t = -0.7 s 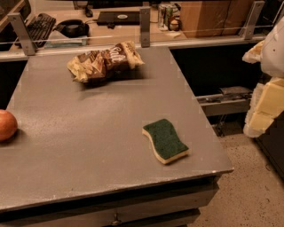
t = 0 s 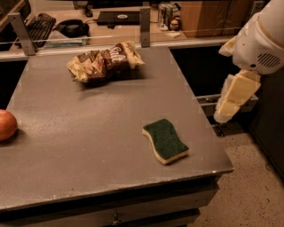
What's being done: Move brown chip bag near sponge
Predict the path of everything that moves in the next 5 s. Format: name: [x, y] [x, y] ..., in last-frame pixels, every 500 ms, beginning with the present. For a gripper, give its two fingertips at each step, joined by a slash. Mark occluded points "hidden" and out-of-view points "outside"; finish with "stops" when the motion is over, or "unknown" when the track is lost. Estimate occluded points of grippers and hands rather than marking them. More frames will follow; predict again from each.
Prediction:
brown chip bag: [105, 63] [105, 63] [105, 63] [105, 63] [105, 63] [105, 63] [103, 63] [100, 63] [101, 65] [104, 72] [115, 86]
robot gripper: [218, 120]/[220, 52] [178, 100]/[187, 44] [138, 80]/[154, 37] [115, 73]/[133, 37] [109, 75]/[126, 42] [108, 75]/[121, 47] [109, 67]/[115, 50] [109, 60]/[111, 51] [111, 59]/[114, 51] [115, 63]/[118, 54] [126, 75]/[129, 65]

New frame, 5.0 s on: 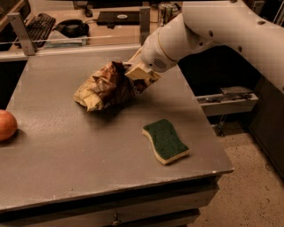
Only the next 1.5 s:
brown chip bag: [115, 86] [128, 94] [137, 99] [142, 102]
robot gripper: [126, 75]/[129, 65] [143, 87]/[145, 76] [153, 99]/[155, 81] [161, 111]/[164, 82]

